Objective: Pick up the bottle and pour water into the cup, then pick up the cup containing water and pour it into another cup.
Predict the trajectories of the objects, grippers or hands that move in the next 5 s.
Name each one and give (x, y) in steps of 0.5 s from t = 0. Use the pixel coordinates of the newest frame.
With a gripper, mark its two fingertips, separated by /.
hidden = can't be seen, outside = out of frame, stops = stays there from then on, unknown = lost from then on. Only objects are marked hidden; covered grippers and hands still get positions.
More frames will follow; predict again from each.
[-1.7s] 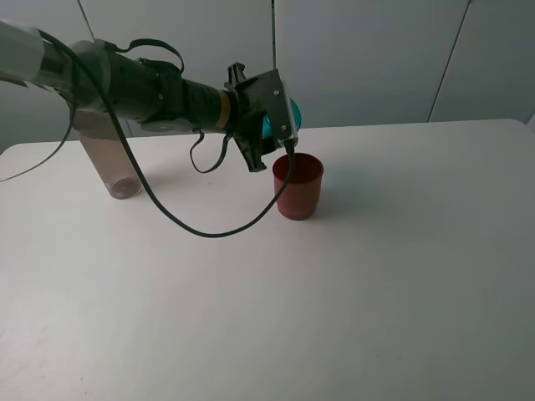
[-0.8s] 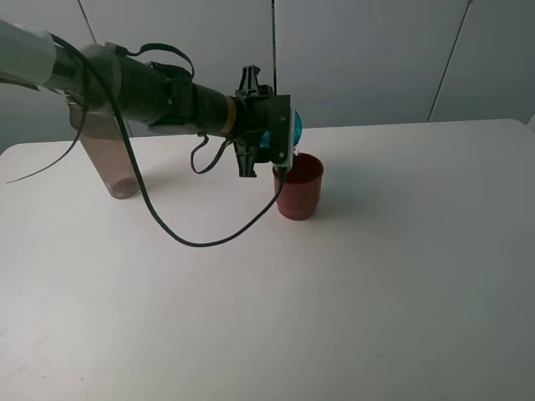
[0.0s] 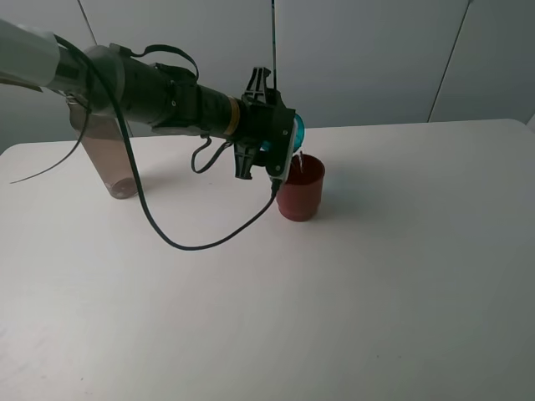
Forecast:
teal translucent cup: (282, 134) (283, 133) (280, 130) (285, 132) (288, 134) (293, 135) (291, 134) (292, 135) (279, 136) (238, 124) (225, 139)
black robot gripper: (277, 156)/(284, 112) (277, 155)/(288, 112) (271, 152)/(287, 110) (272, 152)/(296, 113) (273, 151)/(300, 116) (277, 151)/(307, 119) (273, 150)/(304, 118) (276, 151)/(306, 119) (280, 158)/(279, 117) (256, 141)/(228, 113) (248, 147)/(214, 129)

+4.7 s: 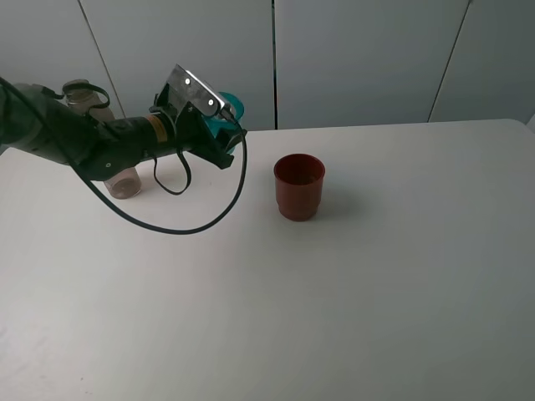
teal translucent cup: (223, 122) (227, 148) (229, 168) stops
black robot gripper: (245, 133)/(212, 112) (249, 155)/(215, 138) (252, 171)/(217, 158) (252, 170)/(213, 157) (242, 149)/(206, 135) (221, 107)/(195, 91) (205, 75)/(187, 57) outside outside outside outside

